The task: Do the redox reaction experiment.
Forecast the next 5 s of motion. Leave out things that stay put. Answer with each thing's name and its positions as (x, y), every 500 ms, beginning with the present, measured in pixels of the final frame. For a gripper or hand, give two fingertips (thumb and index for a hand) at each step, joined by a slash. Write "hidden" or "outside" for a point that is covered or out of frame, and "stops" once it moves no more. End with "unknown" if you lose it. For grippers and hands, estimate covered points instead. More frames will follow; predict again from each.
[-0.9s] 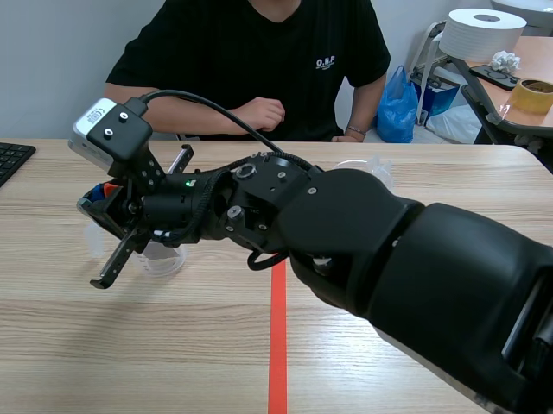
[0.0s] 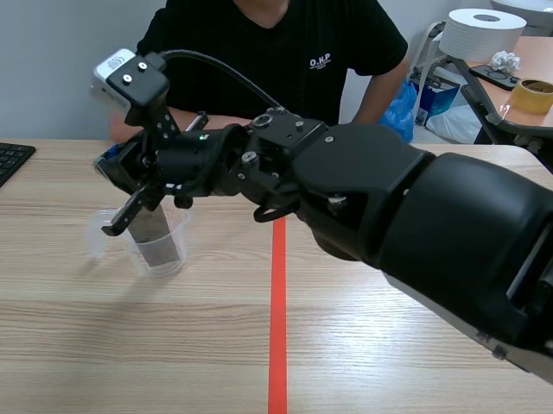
metal plate with red clip: (149, 223) (158, 222) (154, 225) (154, 225) (154, 225) (154, 225) (154, 225) (154, 225) (154, 225) (156, 222) (159, 208)
robot's right gripper: (101, 156)/(101, 156) (99, 120)/(99, 120) (92, 20)/(92, 20) outside outside outside (218, 98)/(276, 56) (215, 140)/(265, 90) (158, 203)/(205, 144) (139, 168)/(167, 132) (155, 155)/(158, 152)

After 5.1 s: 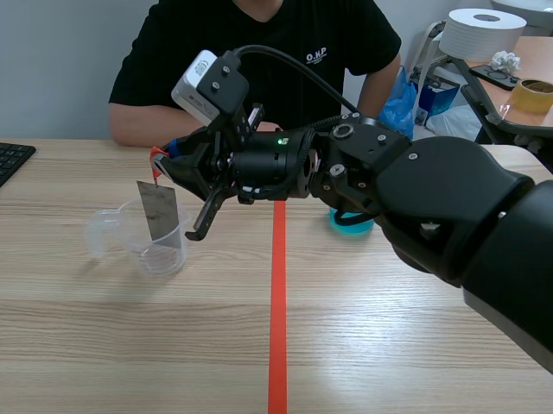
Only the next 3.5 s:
metal plate with red clip: (160, 204) (149, 191) (162, 125) (175, 60) (309, 59) (377, 66) (379, 85) (385, 96)
human hand on the left: (278, 130)/(288, 139) outside outside (278, 130)/(288, 139) (278, 130)/(288, 139) (278, 125)/(285, 134) (178, 133)/(170, 140) (32, 158)/(4, 159)
robot's right gripper: (156, 155)/(157, 153) (139, 132)/(141, 130) (95, 69)/(97, 68) outside outside outside outside (404, 12)/(405, 11)

